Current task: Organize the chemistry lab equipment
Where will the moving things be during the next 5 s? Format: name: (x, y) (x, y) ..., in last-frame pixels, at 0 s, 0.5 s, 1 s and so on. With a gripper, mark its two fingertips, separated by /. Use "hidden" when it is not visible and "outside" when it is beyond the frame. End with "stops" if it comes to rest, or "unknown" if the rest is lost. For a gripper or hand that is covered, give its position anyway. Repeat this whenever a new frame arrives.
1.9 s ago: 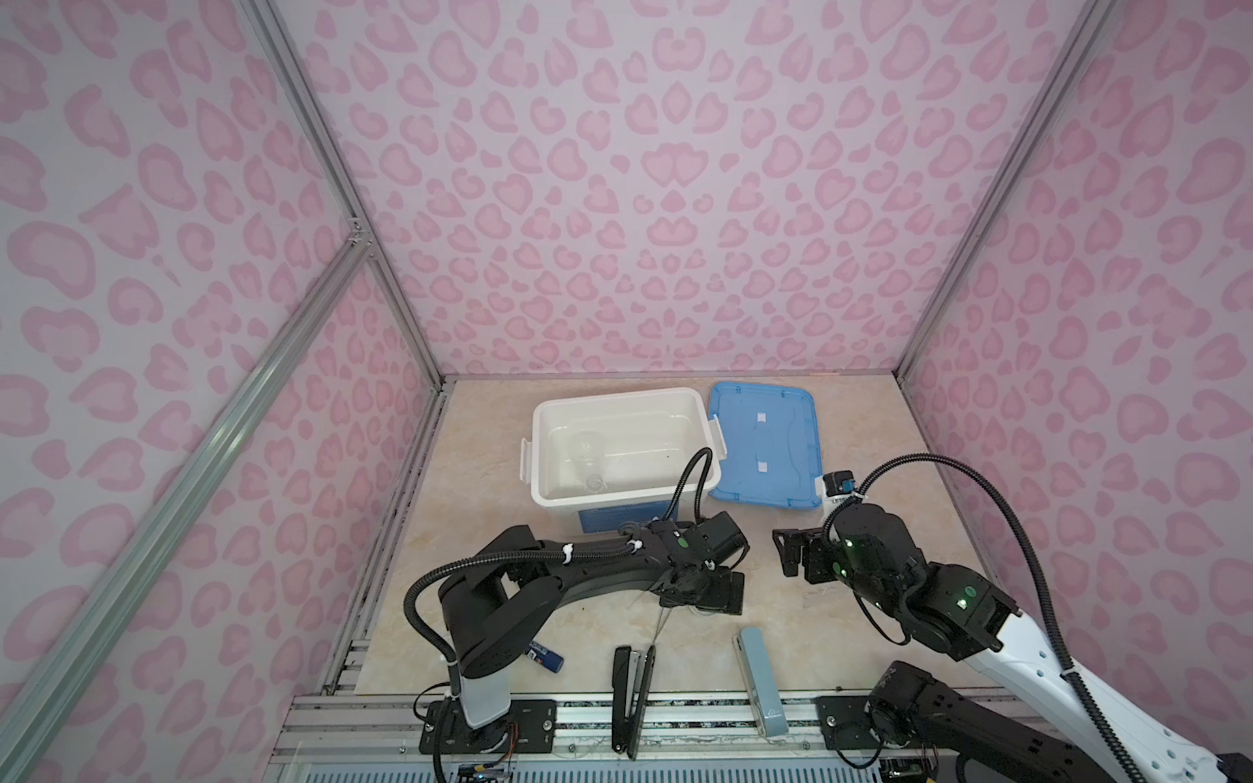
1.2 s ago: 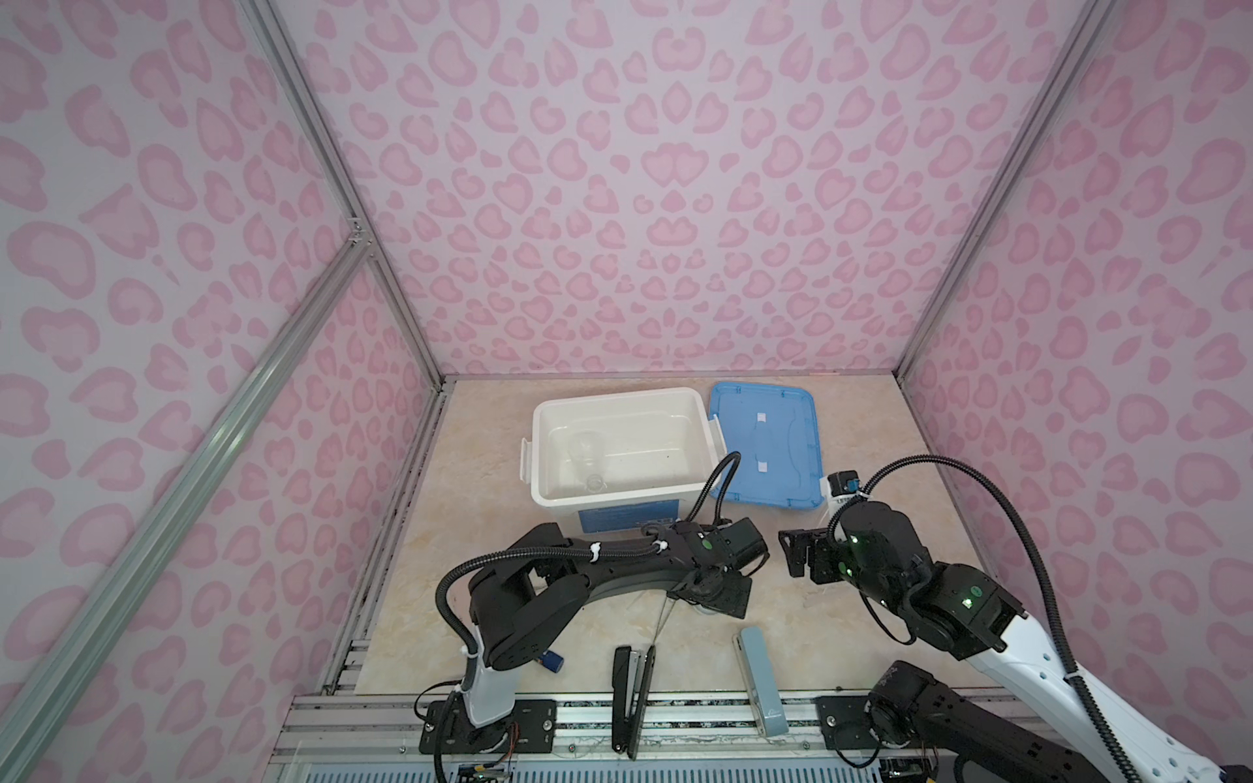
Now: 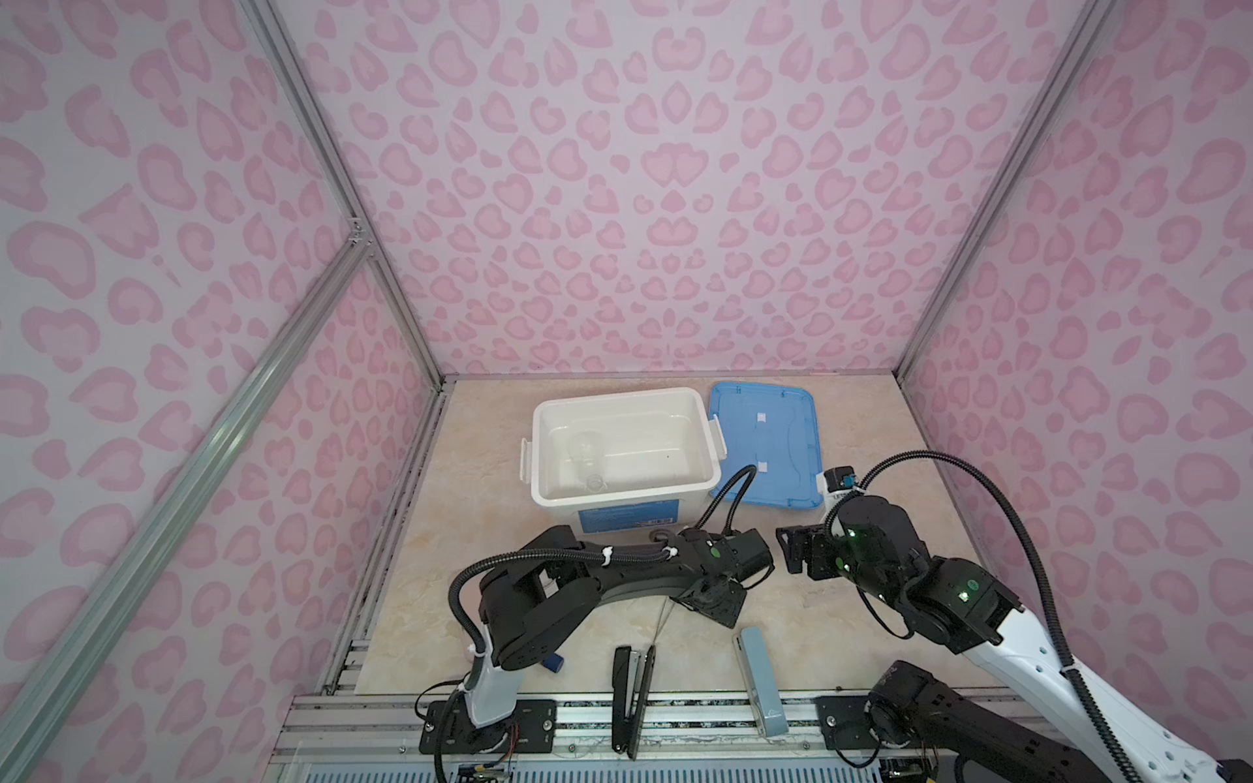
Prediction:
robot's left gripper: (692, 595)/(727, 611) (694, 593)/(727, 608) (697, 559)/(734, 574) (643, 469)/(682, 476) (608, 447)/(643, 450) (605, 459)/(637, 460) (608, 470)/(638, 471) (609, 480)/(639, 481) (604, 489)/(634, 490) stops
robot's right gripper: (779, 532)/(830, 525) (778, 532)/(829, 526) (783, 517)/(833, 511) (740, 478)/(786, 467) (677, 450)/(720, 437) (658, 451)/(697, 437) (653, 458)/(692, 445) stops

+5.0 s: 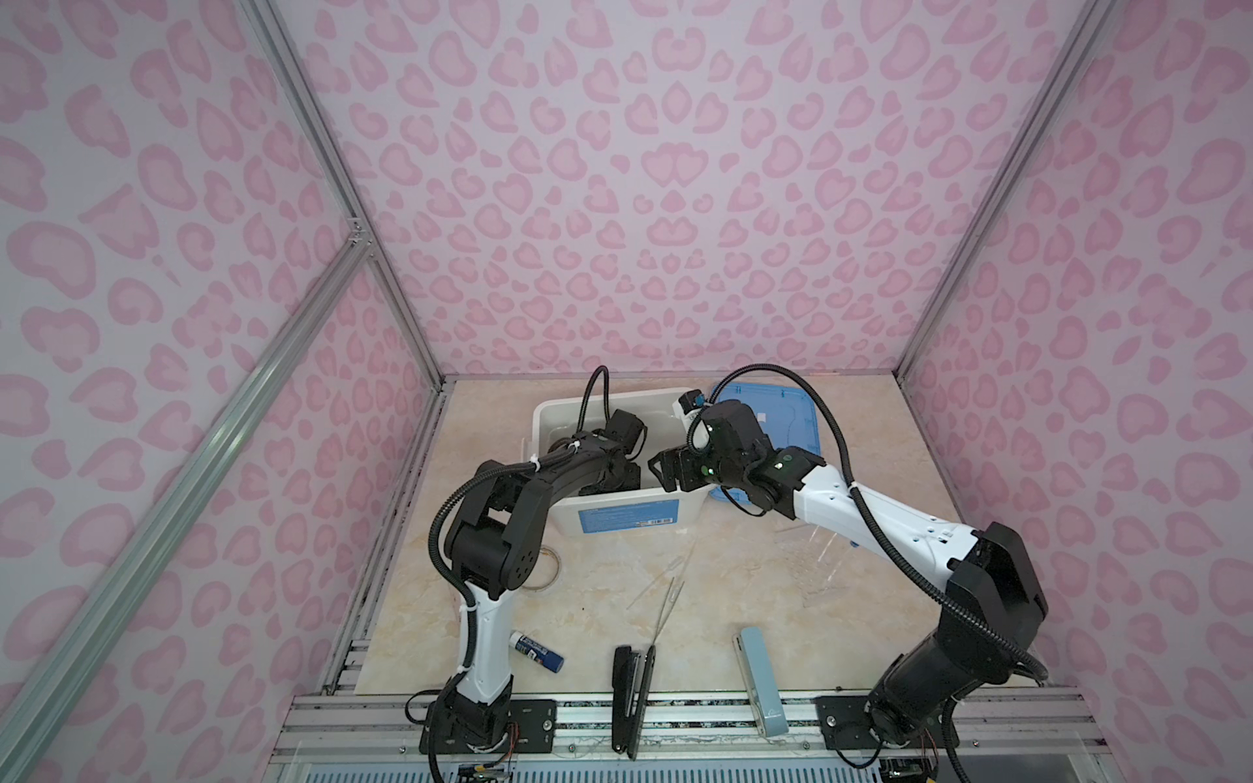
robot's left gripper: (599, 489)/(631, 490) (597, 489)/(635, 490) (594, 473)/(639, 473) (597, 431)/(646, 428) (618, 450)/(666, 459) (641, 564)/(678, 577) (646, 607)/(679, 620) (653, 619)/(676, 629) (661, 619)/(673, 624) stops
robot's right gripper: (649, 465)/(688, 452) (649, 466)/(688, 454) (652, 456)/(692, 442) (676, 441)/(721, 424) (713, 471)/(760, 455) (728, 518)/(769, 505) (727, 532)/(769, 521) (719, 533)/(760, 522) (716, 543)/(757, 530) stops

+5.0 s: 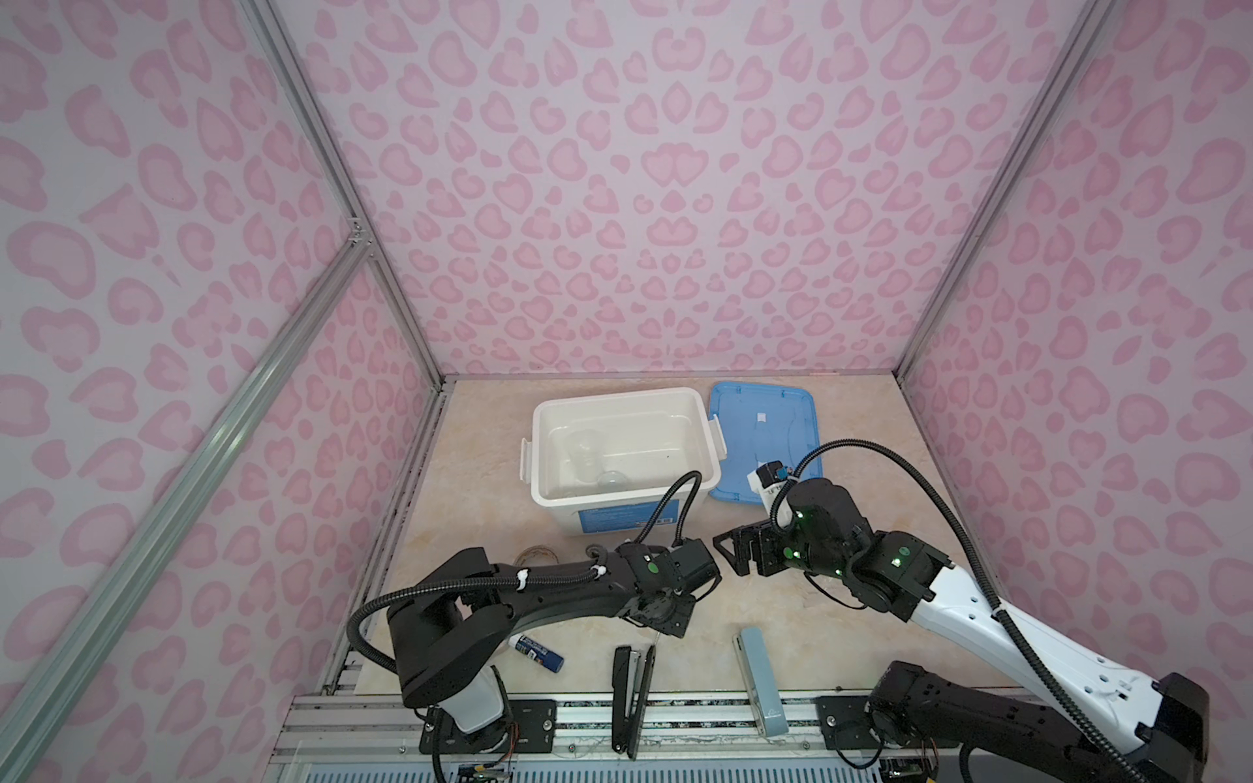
thin metal tongs: (668, 605) (671, 599) (662, 528) (652, 457) (645, 456) hidden hidden hidden hidden (634, 474) (634, 474)
robot's left gripper: (663, 614)/(671, 618) (674, 602)/(675, 602) (664, 474)/(665, 474) (652, 431)/(653, 431) (648, 459)/(650, 459) (648, 477)/(649, 477) (635, 491)/(637, 491) (628, 491)/(640, 490) (620, 476)/(647, 474) (605, 448)/(653, 442) (591, 434)/(642, 430)
robot's right gripper: (715, 542)/(756, 529) (723, 534)/(765, 522) (718, 490)/(763, 477) (685, 451)/(730, 438) (673, 455)/(714, 442) (669, 459)/(708, 446) (667, 462)/(706, 449) (668, 464)/(707, 451) (667, 464)/(706, 450) (673, 455)/(715, 441) (685, 475)/(731, 461)

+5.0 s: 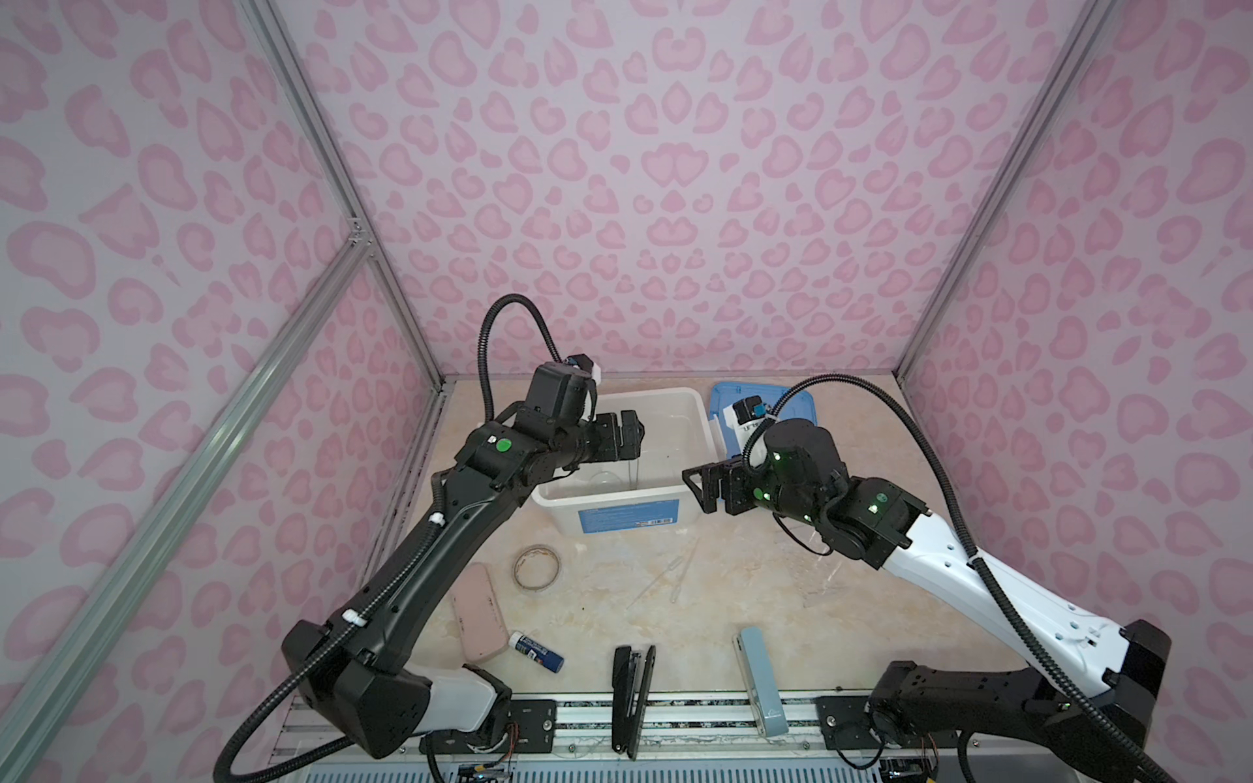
robot's left gripper: (591, 434)/(642, 430) (624, 523)/(672, 532) (653, 577)/(684, 585) (665, 599)/(683, 606) (671, 592)/(684, 597) (676, 595)/(679, 596) (697, 581)/(698, 581) (698, 461)/(699, 461) (683, 449)/(685, 449) (687, 467)/(689, 467) (686, 477)/(690, 476)
robot's right gripper: (685, 475)/(731, 461) (711, 545)/(756, 531) (728, 561)/(774, 551) (729, 562)/(776, 553) (733, 560)/(779, 552) (737, 558)/(783, 551) (757, 542)/(801, 539) (748, 479)/(796, 473) (711, 447)/(752, 442) (702, 446)/(741, 439) (699, 448)/(737, 440)

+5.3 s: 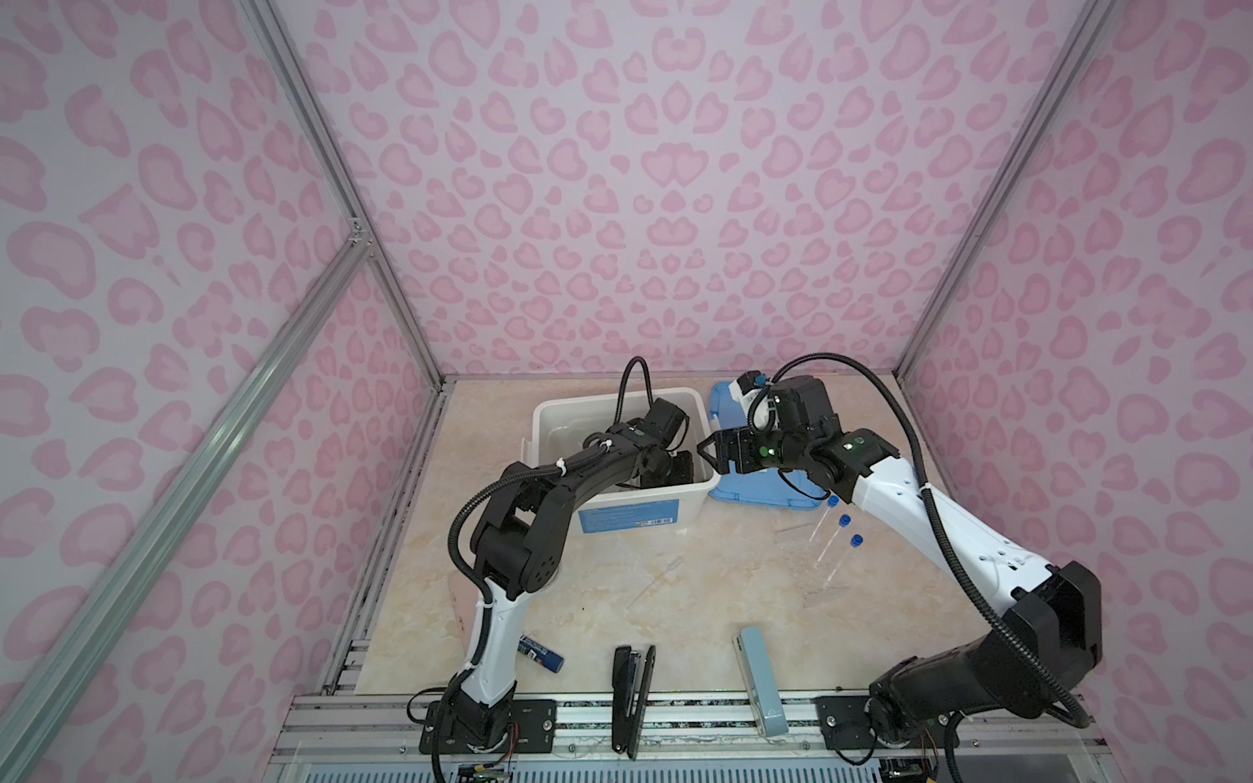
robot's left gripper: (683, 485)/(689, 484) (678, 488)/(691, 487) (664, 473)/(695, 470) (647, 440)/(694, 437) (637, 460)/(684, 468) (642, 543)/(686, 574) (651, 566)/(683, 589) (665, 566)/(687, 583) (667, 563)/(683, 575) (672, 562)/(679, 567) (673, 562)/(676, 564)
robot's right gripper: (699, 448)/(737, 441) (699, 451)/(737, 444) (701, 448)/(739, 441) (710, 439)/(751, 429) (723, 472)/(764, 456) (718, 524)/(759, 504) (722, 536)/(763, 517) (723, 540)/(764, 521) (726, 541)/(768, 522) (725, 541)/(767, 522) (719, 530)/(761, 510)

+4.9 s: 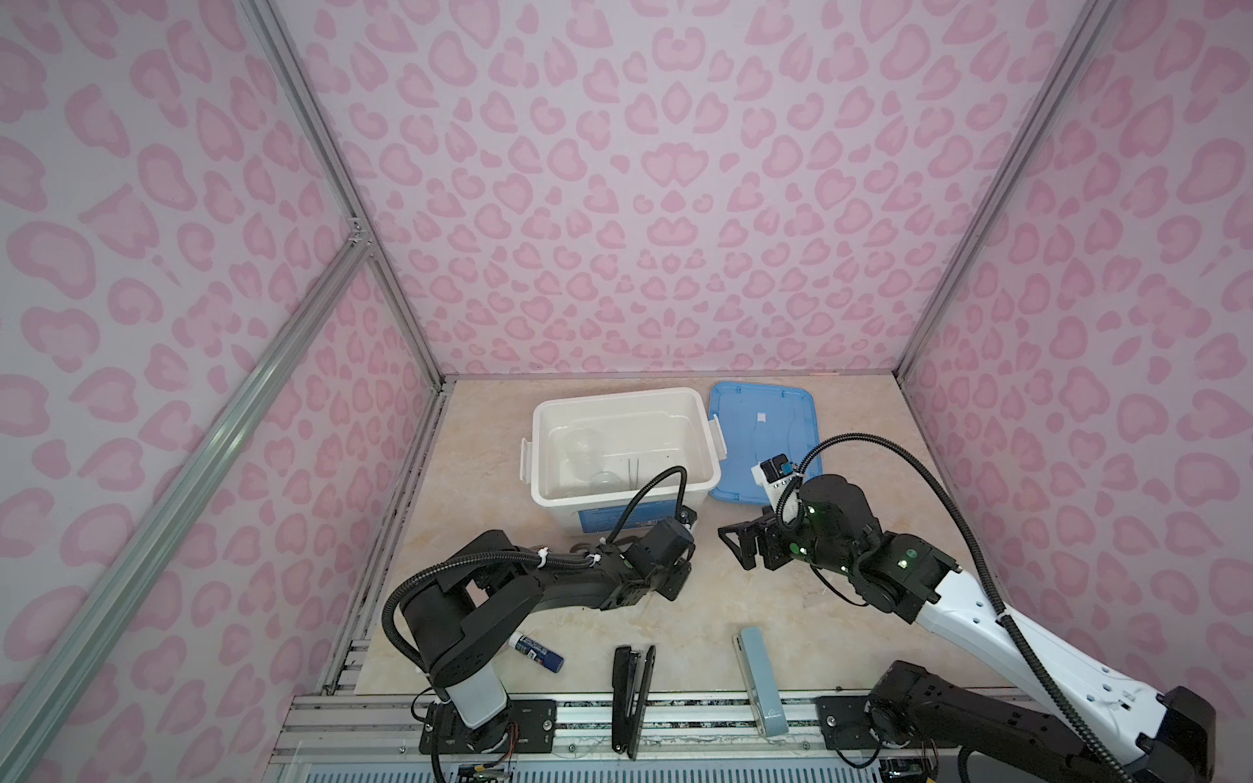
robot's left gripper: (673, 562)/(676, 564) (678, 559)/(678, 560) (684, 480)/(685, 481) (678, 425)/(679, 425) (689, 419)/(690, 419) (689, 437)/(689, 437) (686, 452)/(687, 452) (684, 459)/(689, 457) (682, 464)/(690, 461) (669, 453)/(696, 445) (657, 425)/(700, 413)
robot's right gripper: (720, 532)/(762, 512) (724, 521)/(768, 501) (753, 469)/(800, 460) (720, 441)/(764, 433) (697, 435)/(738, 425) (691, 442)/(729, 430) (688, 445)/(725, 433) (688, 445)/(726, 433) (689, 445)/(727, 433) (693, 444)/(733, 430) (715, 423)/(760, 411)

